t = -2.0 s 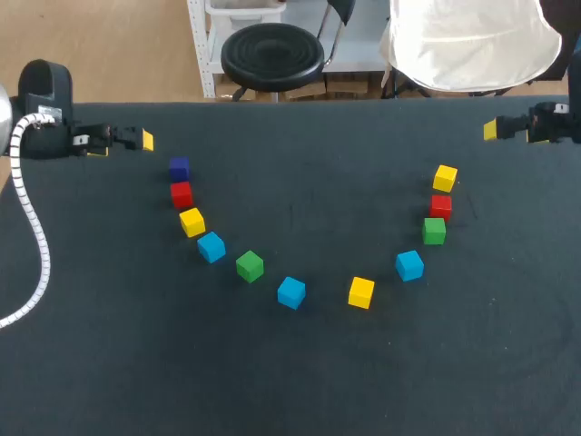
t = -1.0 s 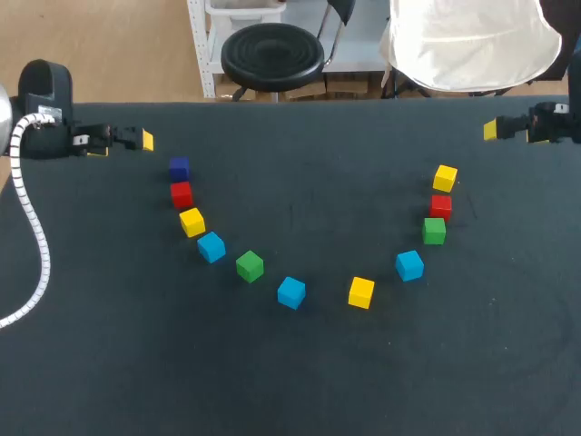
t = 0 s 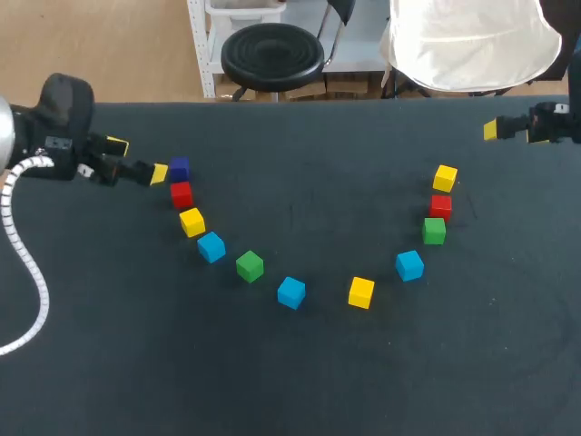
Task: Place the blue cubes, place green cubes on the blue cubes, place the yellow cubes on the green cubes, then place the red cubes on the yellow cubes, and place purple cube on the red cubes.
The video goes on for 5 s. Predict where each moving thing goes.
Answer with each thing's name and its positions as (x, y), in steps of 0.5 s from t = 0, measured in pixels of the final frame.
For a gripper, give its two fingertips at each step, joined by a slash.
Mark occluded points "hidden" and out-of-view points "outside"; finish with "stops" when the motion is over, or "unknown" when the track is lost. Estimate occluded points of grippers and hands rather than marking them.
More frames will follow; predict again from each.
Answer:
robot's left gripper: (125, 150)/(161, 172) (136, 148)/(151, 187) (142, 145)/(150, 183) (216, 155)/(211, 202) (216, 133)/(209, 178) (211, 138)/(206, 183) (221, 144)/(221, 189) (213, 133)/(214, 175) stops
robot's right gripper: (489, 136)/(529, 139) (489, 136)/(529, 139) (489, 136)/(529, 139) (489, 136)/(529, 139) (489, 136)/(529, 139) (489, 136)/(529, 139) (489, 136)/(529, 139) (489, 136)/(529, 139) (428, 144)/(467, 136) (393, 172)/(421, 151) (385, 180)/(402, 163)

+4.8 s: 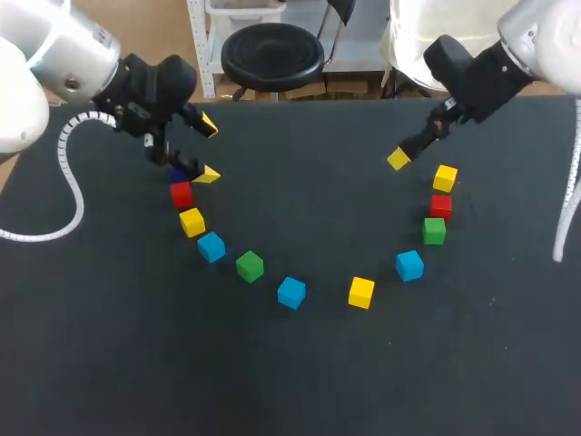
robot's right gripper: (395, 165)/(417, 148) (336, 218)/(354, 196) (316, 284)/(337, 250) (297, 298)/(323, 262) (297, 295)/(322, 260) (285, 315)/(309, 273) (298, 340)/(319, 289) (300, 336)/(322, 285) (296, 325)/(319, 275) (295, 322)/(318, 275) (295, 316)/(316, 269)

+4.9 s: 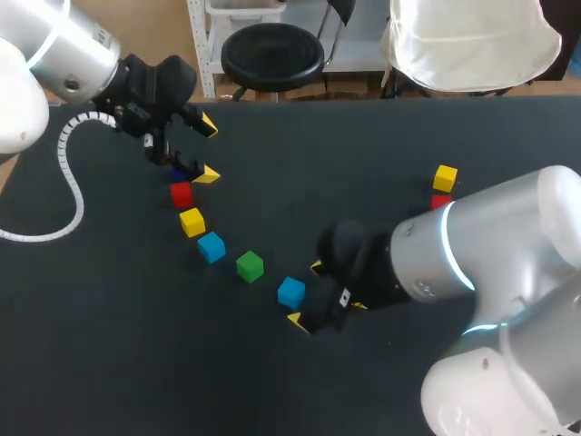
light blue cube: (291, 292) (291, 292) (291, 292) (292, 290) (296, 291) (303, 279) (307, 258) (313, 246) (318, 241) (317, 237) (322, 227)
robot's right gripper: (296, 319)/(317, 272) (291, 308)/(312, 263) (285, 310)/(306, 269) (288, 303)/(301, 279) (294, 300)/(301, 286) (306, 290)/(312, 274) (310, 265)/(314, 248) (319, 255)/(322, 239) (320, 251)/(323, 235) (320, 250)/(323, 235) (325, 234)/(327, 219)

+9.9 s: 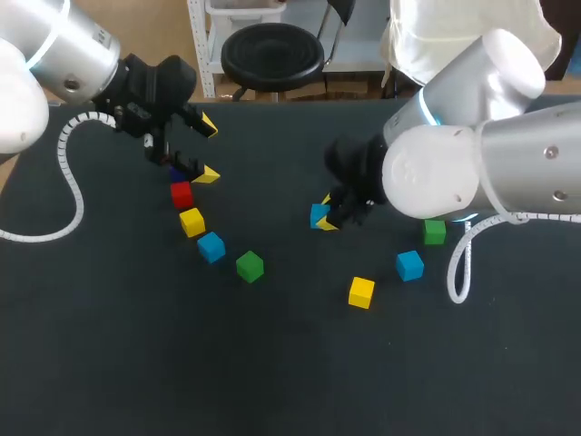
robot's right gripper: (322, 225)/(324, 212) (324, 225)/(326, 211) (323, 226)/(324, 213) (322, 227)/(324, 214) (328, 231)/(332, 195) (363, 237)/(362, 196) (397, 248)/(389, 202) (355, 232)/(348, 188) (333, 229)/(328, 192) (338, 228)/(332, 194) (380, 252)/(371, 215)

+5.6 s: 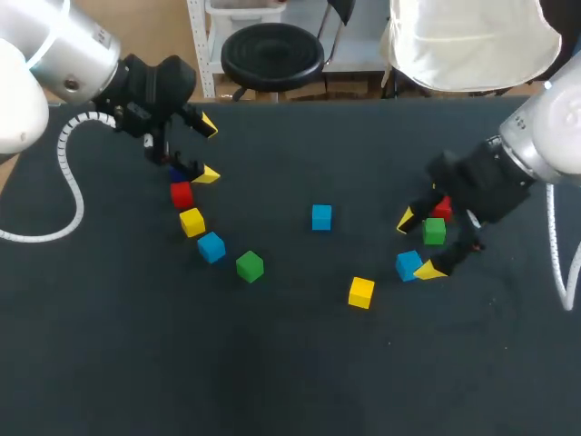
light blue cube: (409, 265) (409, 265) (409, 265) (410, 266) (410, 267) (410, 267) (410, 267) (408, 262) (403, 251) (387, 235) (371, 221)
robot's right gripper: (418, 274)/(403, 232) (418, 279)/(400, 237) (425, 282)/(402, 242) (426, 295)/(405, 251) (433, 290)/(413, 245) (428, 284)/(412, 241) (423, 282)/(409, 241) (412, 268)/(407, 252) (408, 254)/(404, 240) (389, 235)/(386, 221) (373, 225)/(371, 213)

